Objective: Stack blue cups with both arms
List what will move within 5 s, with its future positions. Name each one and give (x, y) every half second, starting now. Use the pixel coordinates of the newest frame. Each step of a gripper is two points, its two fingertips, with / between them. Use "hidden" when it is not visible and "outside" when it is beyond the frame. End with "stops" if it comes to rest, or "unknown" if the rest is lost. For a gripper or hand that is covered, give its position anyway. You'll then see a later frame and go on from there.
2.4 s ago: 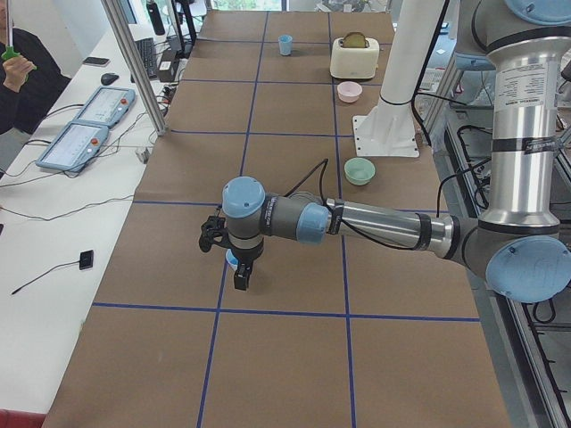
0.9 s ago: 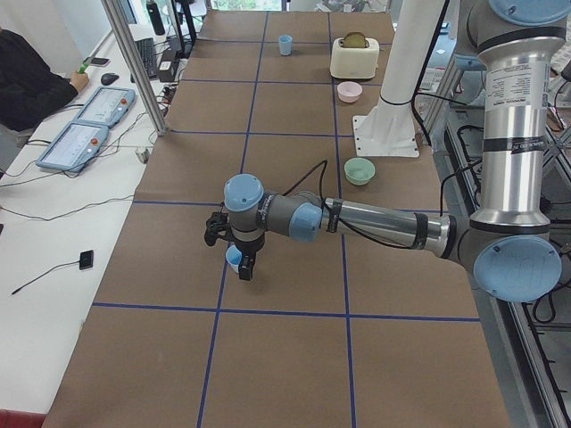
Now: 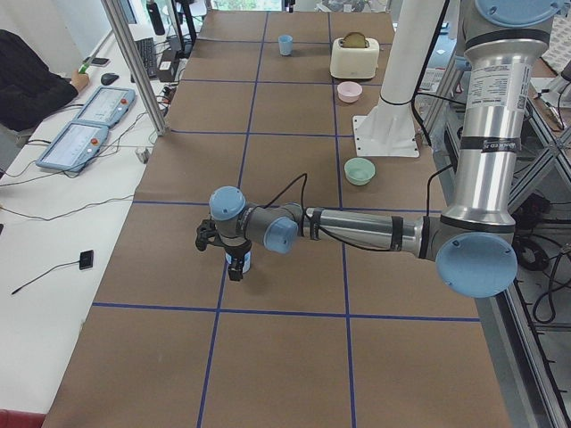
light blue cup: (238, 260) (238, 260) (238, 260) (238, 257) (237, 246) (241, 204) (250, 172) (264, 151) (277, 130) (285, 122) (288, 123)
robot's left gripper: (237, 277)/(244, 251) (232, 274)/(238, 249) (236, 274)/(242, 254) (237, 272)/(240, 260) (236, 254)/(236, 253) (238, 216)/(238, 215) (254, 164)/(254, 164) (269, 137)/(269, 136) (282, 126)/(282, 126) (290, 126)/(290, 125) (292, 126)/(292, 125)
robot's right gripper: (291, 15)/(287, 10) (292, 22)/(287, 17) (294, 26)/(288, 21) (294, 28)/(288, 23) (294, 29)/(288, 24) (291, 31)/(285, 25) (284, 34)/(278, 28) (283, 37)/(278, 32) (283, 38)/(278, 33) (283, 41)/(280, 38) (281, 40)/(281, 40)

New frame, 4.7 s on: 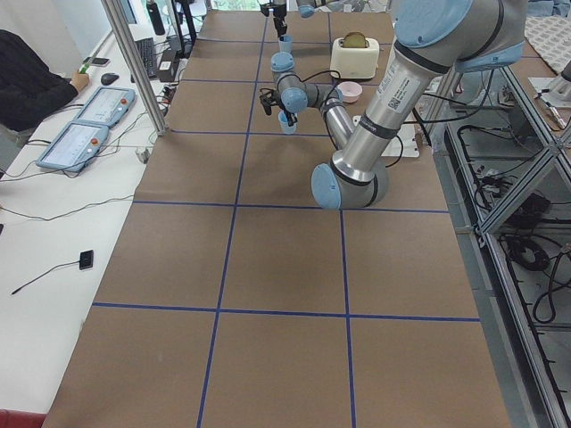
light blue cup: (285, 45) (283, 44) (280, 44) (275, 44) (272, 54) (270, 64) (279, 76) (287, 88) (294, 99) hidden hidden
robot's left gripper: (291, 126)/(291, 125) (291, 127)/(291, 126) (293, 129)/(293, 129) (294, 127)/(293, 125) (295, 129)/(290, 116) (289, 133)/(286, 116) (283, 142)/(284, 125) (275, 157)/(280, 140) (273, 164)/(278, 146) stops
robot's right gripper: (283, 42)/(280, 39) (280, 40)/(280, 39) (277, 38)/(277, 38) (272, 39)/(272, 39) (269, 46)/(269, 46) (270, 59)/(270, 58) (275, 71)/(275, 71) (286, 82)/(286, 82) (292, 96)/(292, 95) (293, 102)/(293, 102) (293, 104)/(293, 103)

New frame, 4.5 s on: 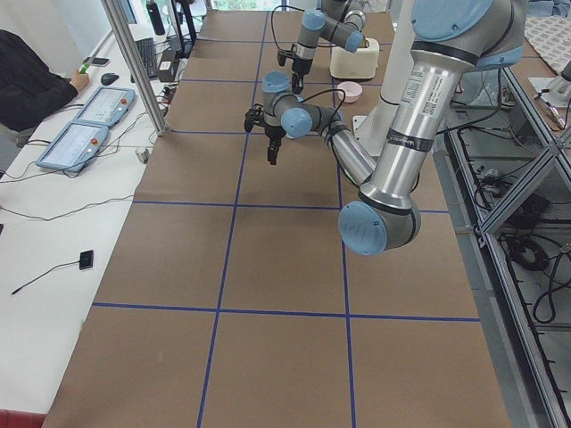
robot's left gripper: (273, 164)/(278, 147) (273, 165)/(278, 148) (273, 165)/(278, 148) (274, 165)/(278, 148) (273, 165)/(278, 147) (262, 174)/(270, 157) (236, 209)/(250, 191) (215, 246)/(233, 225) (214, 277)/(231, 252) (218, 313)/(230, 281) (236, 327)/(244, 293)
robot's right gripper: (293, 102)/(293, 101) (293, 104)/(293, 103) (292, 104)/(292, 103) (292, 105)/(291, 102) (288, 101)/(285, 92) (269, 83)/(268, 74) (263, 62)/(262, 52) (265, 34)/(263, 25) (267, 9)/(267, 3) (271, 3)/outside (274, 3)/outside

